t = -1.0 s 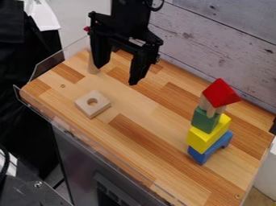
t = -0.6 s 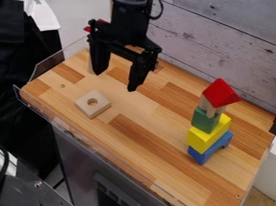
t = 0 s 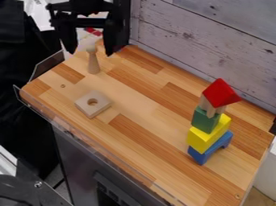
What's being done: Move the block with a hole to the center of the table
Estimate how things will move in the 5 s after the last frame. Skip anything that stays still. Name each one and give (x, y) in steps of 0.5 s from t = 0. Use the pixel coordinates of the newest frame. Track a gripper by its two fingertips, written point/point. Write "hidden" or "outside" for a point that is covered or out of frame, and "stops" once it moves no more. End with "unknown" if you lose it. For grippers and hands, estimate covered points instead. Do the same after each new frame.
wooden block with hole: (92, 104) (92, 104) (92, 104) (92, 104) (92, 104) (92, 104) (91, 105) (87, 100) (91, 83) (113, 80) (137, 95)
black robot gripper: (72, 53)/(109, 55) (70, 72)/(97, 84) (78, 99)/(95, 117) (76, 95)/(92, 114) (75, 94)/(92, 114) (76, 95)/(95, 114) (74, 98)/(94, 115) (69, 95)/(90, 111) (74, 81)/(96, 95) (96, 81)/(121, 93) (119, 96)/(145, 108)

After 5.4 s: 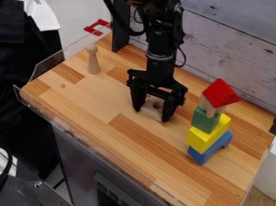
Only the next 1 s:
black robot gripper: (138, 109)/(165, 121) (127, 86)/(158, 97) (121, 71)/(154, 83)

